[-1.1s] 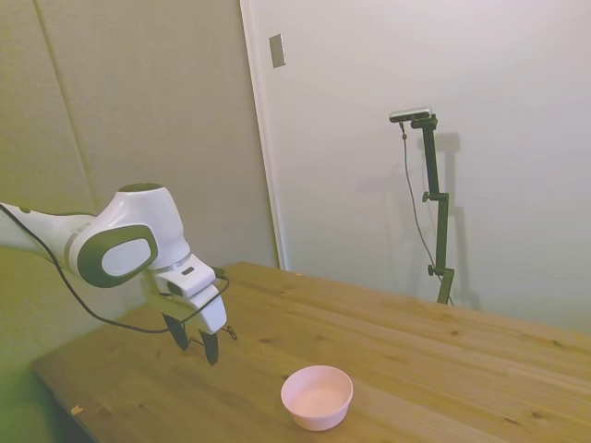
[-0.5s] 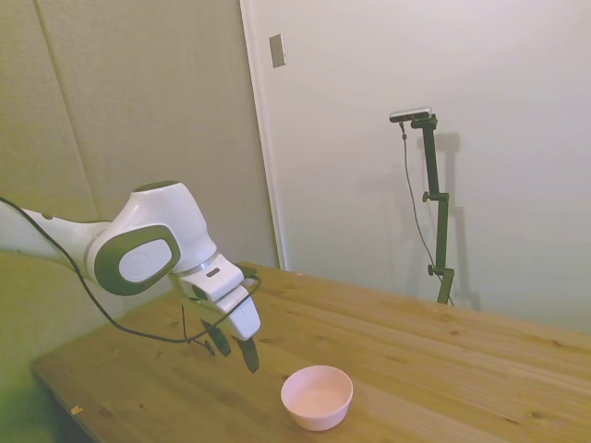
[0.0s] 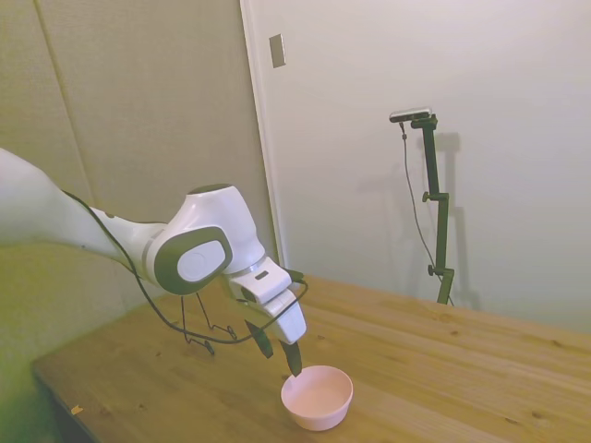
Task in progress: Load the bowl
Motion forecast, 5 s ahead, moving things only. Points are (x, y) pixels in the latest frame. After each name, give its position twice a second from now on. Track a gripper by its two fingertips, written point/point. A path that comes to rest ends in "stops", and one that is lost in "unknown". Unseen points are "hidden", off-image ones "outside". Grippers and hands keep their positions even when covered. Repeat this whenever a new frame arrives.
pink bowl: (317, 398) (317, 398) (317, 398) (317, 398) (310, 393) (276, 357) (241, 320) (223, 311) (212, 305) (209, 307) (209, 310)
gripper: (298, 370)/(273, 353) (315, 384)/(289, 367) (314, 393)/(289, 375) (307, 391)/(293, 381) (297, 379)/(295, 378) (270, 333)/(270, 333) (229, 299)/(229, 299) (209, 286)/(209, 286) (198, 283)/(198, 283) (192, 285)/(192, 285) (195, 289)/(195, 289)

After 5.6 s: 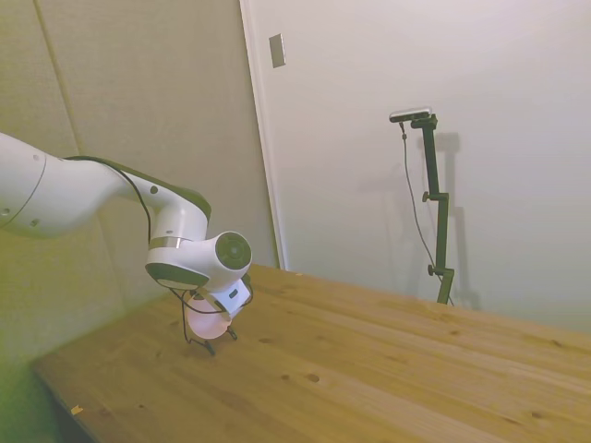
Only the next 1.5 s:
gripper: (199, 295)/(199, 295) (198, 296)/(198, 296) (201, 300)/(195, 293) (216, 298)/(200, 280)

